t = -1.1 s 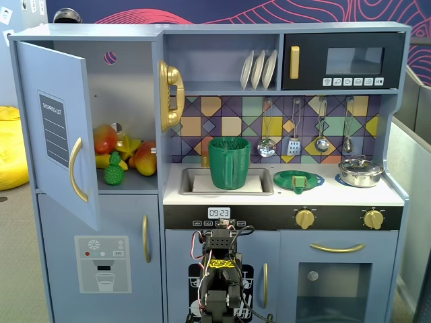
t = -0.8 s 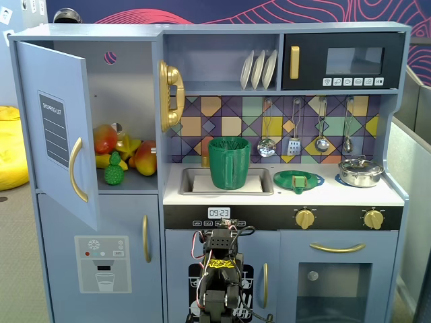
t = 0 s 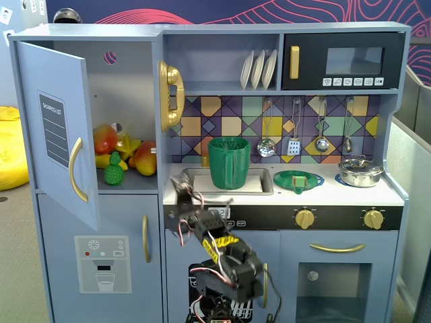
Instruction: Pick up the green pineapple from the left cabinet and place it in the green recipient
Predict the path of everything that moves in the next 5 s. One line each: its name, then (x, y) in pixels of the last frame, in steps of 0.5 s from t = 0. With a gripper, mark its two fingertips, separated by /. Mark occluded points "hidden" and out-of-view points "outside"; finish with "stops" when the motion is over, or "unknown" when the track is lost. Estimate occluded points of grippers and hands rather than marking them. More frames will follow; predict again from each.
green toy pineapple: (114, 170) (114, 170) (114, 170) (114, 170) (114, 170) (114, 170) (114, 170) (115, 168) (141, 166) hidden hidden
gripper: (177, 221)/(176, 220) (149, 182)/(146, 170) (138, 171)/(137, 152) (132, 168)/(129, 150) (126, 164)/(123, 147) (122, 164)/(118, 149) (119, 163)/(117, 155) (118, 161)/(115, 157) (162, 157)/(160, 152) (225, 137)/(225, 131) (236, 120)/(235, 115)

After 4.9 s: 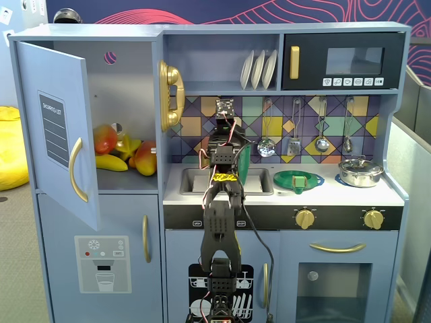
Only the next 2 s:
gripper: (233, 118)/(233, 113) (240, 123)/(238, 105) (229, 159)/(227, 142) (229, 257)/(231, 245) (225, 289)/(225, 288)

